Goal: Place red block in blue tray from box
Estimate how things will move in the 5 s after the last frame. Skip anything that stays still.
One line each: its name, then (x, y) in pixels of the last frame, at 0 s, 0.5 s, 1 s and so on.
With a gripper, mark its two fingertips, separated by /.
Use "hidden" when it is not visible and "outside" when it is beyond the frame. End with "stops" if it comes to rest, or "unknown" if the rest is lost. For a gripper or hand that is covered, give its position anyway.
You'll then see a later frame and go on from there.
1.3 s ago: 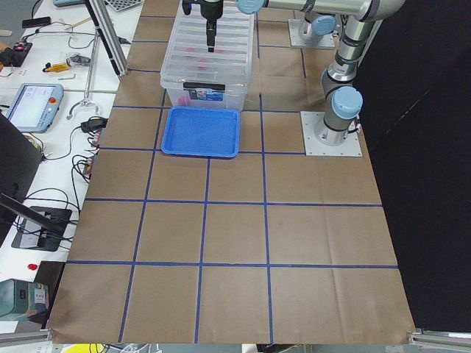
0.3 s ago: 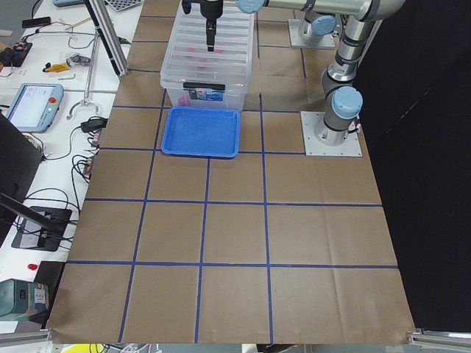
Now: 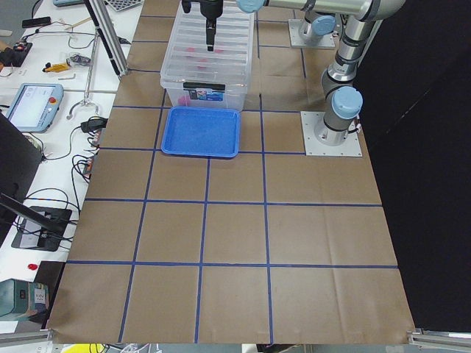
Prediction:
clear plastic box lid: (210, 40) (210, 40) (210, 40) (210, 39) (210, 39) (211, 37) (211, 34) (212, 31) (212, 28) (213, 25) (213, 22)
robot's left gripper: (210, 50)/(212, 35) (210, 50)/(212, 34) (211, 50)/(212, 34) (211, 50)/(212, 34) (211, 50)/(212, 34) (211, 50)/(212, 34) (211, 50)/(212, 34) (210, 50)/(212, 35) (207, 52)/(216, 38) (205, 52)/(220, 41) (203, 52)/(223, 45)
robot's right gripper: outside outside outside outside (224, 2)/outside (226, 3)/outside outside outside outside stops

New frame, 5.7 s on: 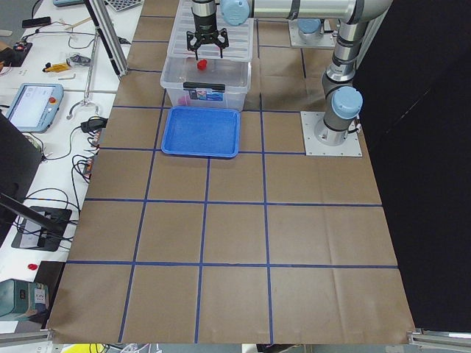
red block: hidden hidden hidden hidden hidden hidden hidden hidden hidden (203, 61) (202, 83)
robot's left gripper: (199, 59)/(221, 57) (195, 57)/(217, 56) (198, 60)/(218, 59) (197, 73)/(216, 72) (200, 84)/(218, 83) (201, 90)/(218, 91) (203, 94)/(214, 95) (204, 90)/(211, 91) (206, 76)/(213, 77) (202, 64)/(209, 64) (197, 89)/(205, 88)

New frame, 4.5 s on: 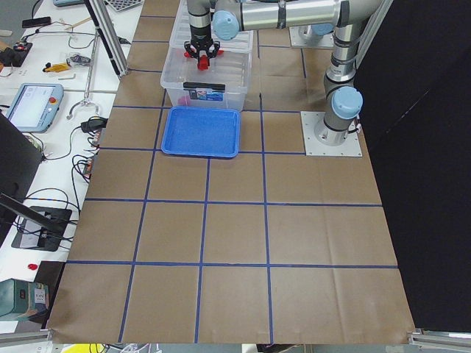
clear plastic box lid: (214, 11) (214, 11) (214, 11) (214, 11) (214, 11) (214, 11) (214, 11) (214, 13) (213, 16) (213, 19) (212, 23)
red block: (203, 61) (202, 84) (202, 108) (201, 131) stops
robot's left gripper: (201, 65)/(209, 65) (197, 91)/(205, 90) (197, 113)/(205, 113) (199, 131)/(206, 131) (196, 132)/(208, 132) (192, 117)/(212, 117) (196, 85)/(218, 84) (201, 76)/(223, 69) (203, 66)/(222, 55) (211, 54)/(220, 40) (214, 51)/(217, 36)

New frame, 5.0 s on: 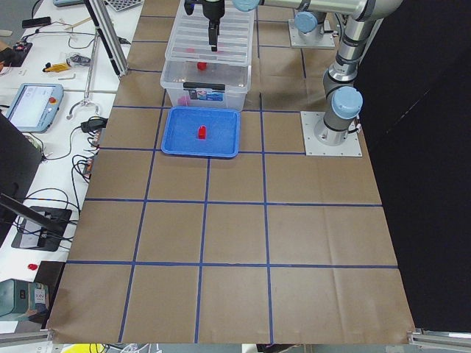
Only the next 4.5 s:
clear plastic box lid: (212, 23) (212, 27) (211, 30) (211, 33) (211, 36) (211, 38) stops
robot's right gripper: outside outside outside outside outside (227, 1)/outside outside outside stops

